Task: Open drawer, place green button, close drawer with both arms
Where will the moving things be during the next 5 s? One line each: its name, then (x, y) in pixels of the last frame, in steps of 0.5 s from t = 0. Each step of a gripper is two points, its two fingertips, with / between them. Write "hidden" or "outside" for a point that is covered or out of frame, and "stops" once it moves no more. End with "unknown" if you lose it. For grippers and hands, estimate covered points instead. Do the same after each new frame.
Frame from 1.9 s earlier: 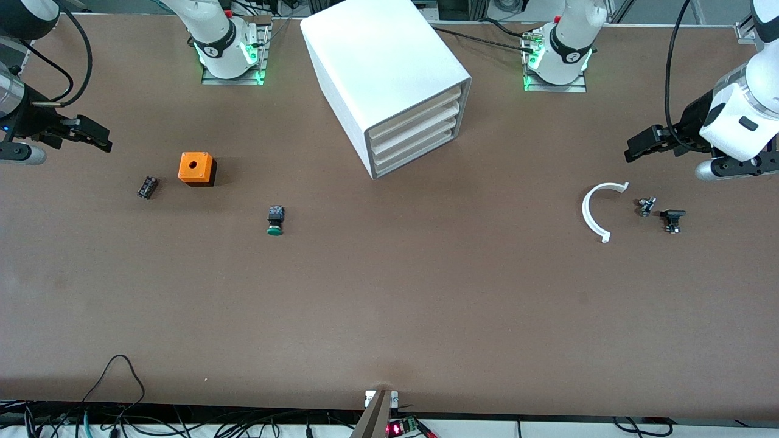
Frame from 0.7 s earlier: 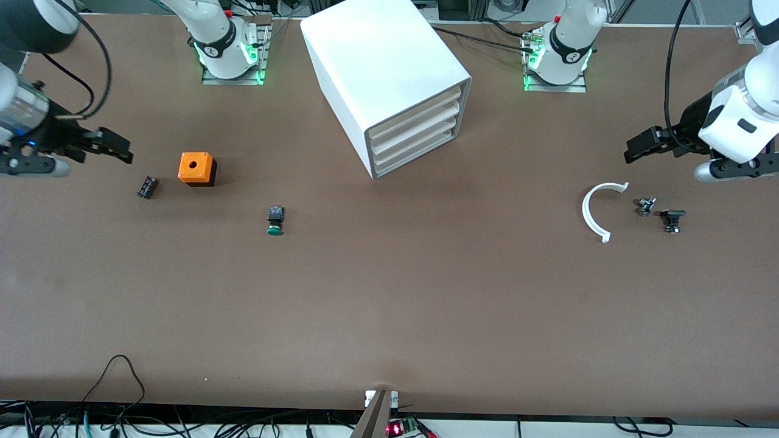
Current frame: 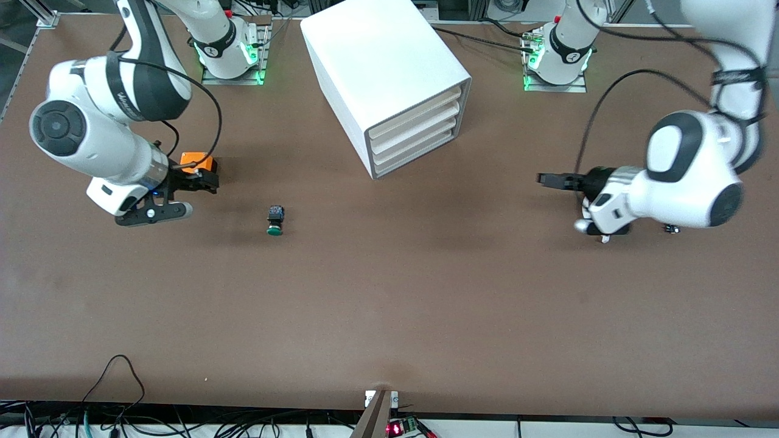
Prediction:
green push button: (276, 220) (276, 220) (276, 220) (276, 220) (276, 220) (276, 220) (276, 220) (283, 223) (301, 232) (336, 227) (417, 175)
white drawer: (391, 113) (391, 113) (391, 113) (392, 114) (413, 140) (437, 170) stops
robot's left gripper: (540, 177)/(569, 179) (449, 150)/(468, 156) (427, 126)/(441, 132) (424, 126)/(430, 128) (459, 170)/(463, 172) (474, 188)/(484, 191) (482, 200)/(500, 208) (556, 219)/(580, 231) (662, 160)/(704, 171) stops
robot's right gripper: (172, 196)/(211, 190) (221, 204)/(257, 202) (246, 212)/(279, 213) (256, 207)/(286, 214) (259, 207)/(290, 211) (261, 209)/(291, 212) (266, 213)/(289, 215) (272, 220)/(285, 220) (268, 235)/(284, 232) (322, 229)/(335, 217) (405, 184)/(410, 169)

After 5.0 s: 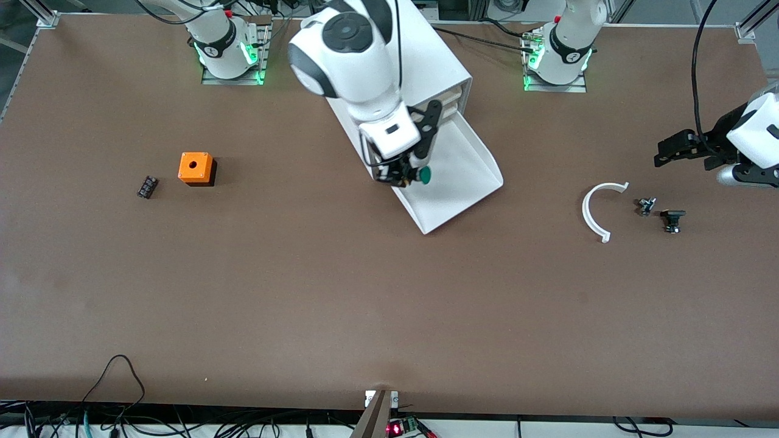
green push button: (416, 175) (430, 169) (437, 173) (436, 173) (430, 174) stops
robot's left gripper: (657, 163)/(703, 166) (657, 163)/(703, 166) (657, 163)/(703, 166) (657, 163)/(703, 166) (655, 163)/(702, 166) (655, 163)/(701, 165) (655, 163)/(701, 165) (644, 162)/(691, 166) (588, 210)/(628, 217) (500, 232)/(534, 231) (468, 213)/(498, 208)
robot's right gripper: (402, 186)/(407, 171) (419, 184)/(417, 170) (429, 189)/(425, 177) (431, 186)/(426, 174) (424, 184)/(419, 172) (426, 185)/(420, 163) (420, 185)/(424, 155) (337, 217)/(360, 185) (284, 184)/(327, 176) (151, 213)/(194, 229) (53, 197)/(102, 209)

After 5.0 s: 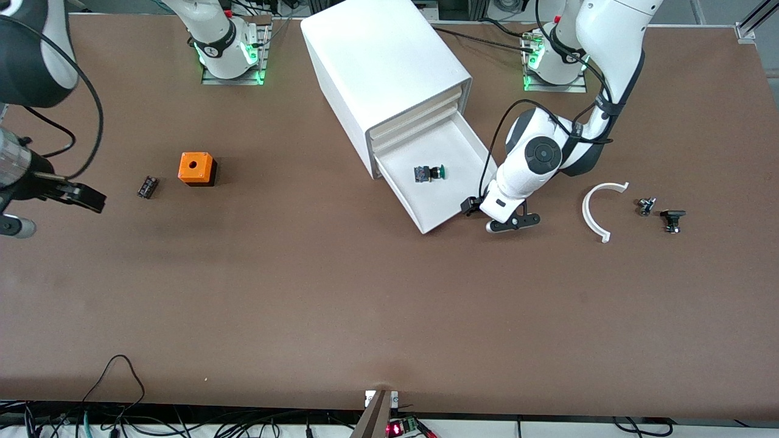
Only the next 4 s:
green push button: (430, 174) (413, 155) hidden hidden hidden hidden hidden hidden hidden
white drawer: (437, 170) (418, 150) (399, 125) (391, 113) stops
robot's left gripper: (467, 213)/(497, 207) (446, 198)/(474, 188) (424, 163)/(452, 153) (418, 151)/(446, 142) (447, 188)/(474, 174) (536, 213)/(567, 199) (644, 152)/(689, 147) (653, 156)/(699, 154) (653, 155)/(699, 153)
robot's right gripper: (48, 196)/(98, 207) (45, 187)/(96, 190) (49, 156)/(97, 159) stops

